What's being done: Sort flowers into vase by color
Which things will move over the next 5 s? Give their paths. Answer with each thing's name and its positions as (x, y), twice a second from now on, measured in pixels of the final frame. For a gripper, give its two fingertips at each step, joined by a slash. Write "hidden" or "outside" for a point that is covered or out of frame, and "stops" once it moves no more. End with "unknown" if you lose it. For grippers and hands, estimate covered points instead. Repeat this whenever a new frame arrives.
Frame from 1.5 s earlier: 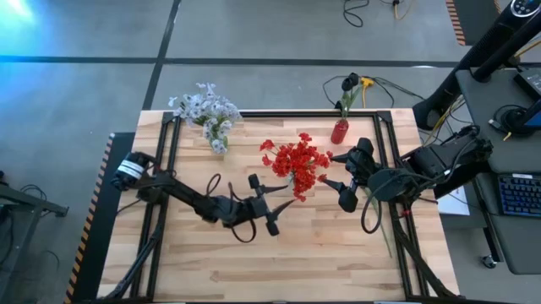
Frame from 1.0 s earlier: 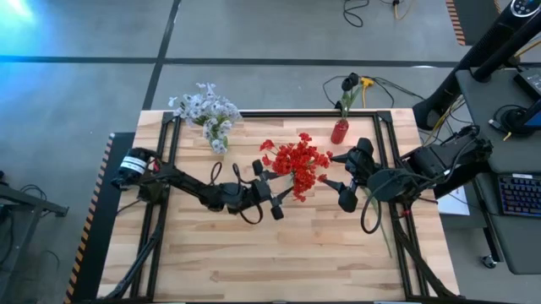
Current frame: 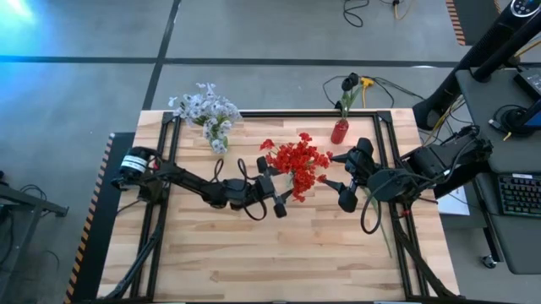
robot's left gripper: (294, 169)/(300, 184) (294, 169)/(298, 179) (291, 166)/(293, 169) (288, 165)/(289, 166) (287, 166)/(290, 169) (276, 168)/(285, 179) (266, 180)/(276, 193) (239, 186)/(245, 202) (224, 171)/(232, 185) (212, 158)/(223, 170) (212, 158)/(223, 170)
robot's right gripper: (323, 180)/(330, 160) (323, 180)/(330, 160) (323, 180)/(330, 160) (323, 180)/(330, 160) (323, 180)/(330, 160) (323, 180)/(330, 161) (337, 180)/(349, 167) (347, 200)/(360, 187) (364, 201)/(380, 194) (366, 208)/(379, 203) (365, 201)/(376, 196)

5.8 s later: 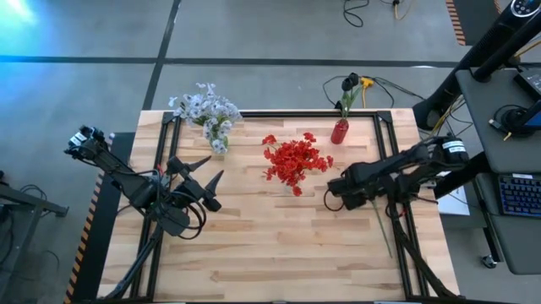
black tulip with green stem: (375, 209) (375, 209) (375, 209) (375, 209) (371, 211) (363, 216) (363, 216) (363, 216) (363, 216) (359, 215) (358, 207)
robot's right gripper: (366, 203)/(377, 198) (370, 216)/(378, 213) (369, 202)/(375, 202) (370, 192)/(374, 193) (355, 199)/(359, 199) (361, 198)/(365, 198) (356, 200)/(365, 197) (357, 210)/(369, 205) (357, 214)/(367, 210) (358, 213)/(359, 213) (357, 209)/(357, 209)

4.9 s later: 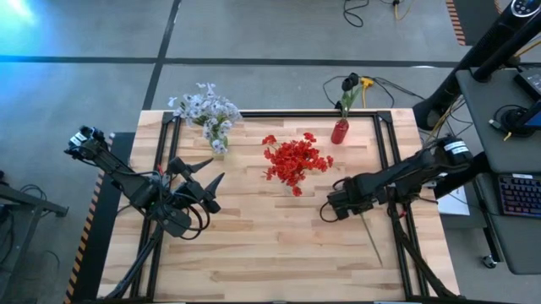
black tulip with green stem: (360, 212) (351, 188) (349, 154) (363, 114) (359, 102) (358, 89) (356, 91) (353, 92) (351, 93) stops
robot's right gripper: (359, 211)/(359, 211) (349, 197)/(349, 197) (347, 157)/(347, 157) (360, 114)/(360, 114) (360, 103)/(360, 102) (357, 90)/(358, 90) (349, 89)/(350, 89) (350, 91)/(350, 91) stops

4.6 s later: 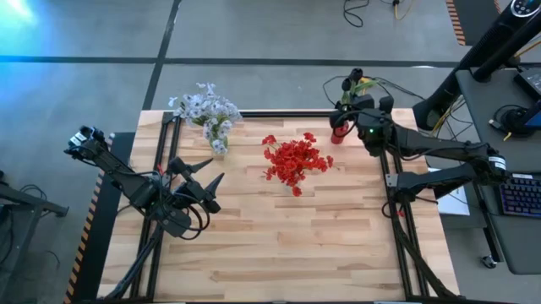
black tulip with green stem: (351, 95) (350, 96) (349, 98) (349, 101) (346, 108) stops
robot's left gripper: (214, 160)/(224, 173) (214, 160)/(224, 173) (214, 160)/(224, 173) (214, 160)/(224, 173) (214, 160)/(224, 173) (214, 160)/(224, 173) (236, 193)/(239, 209) (261, 221)/(257, 238) (230, 205)/(225, 223) (212, 182)/(209, 199) (202, 180)/(199, 197)
robot's right gripper: (350, 93)/(351, 93) (349, 94)/(349, 94) (349, 96)/(349, 96) (347, 98)/(352, 96) (348, 99)/(360, 96) (345, 104)/(360, 99) (335, 125)/(346, 115) (331, 137)/(342, 125) (331, 139)/(340, 127) (340, 152)/(345, 138) (355, 153)/(359, 140)

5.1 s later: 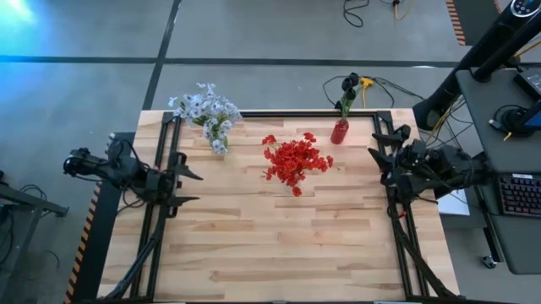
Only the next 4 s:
robot's left gripper: (202, 182)/(200, 198) (207, 186)/(204, 201) (213, 189)/(210, 204) stops
robot's right gripper: (358, 153)/(362, 139) (353, 160)/(357, 147) (346, 168)/(350, 155) stops

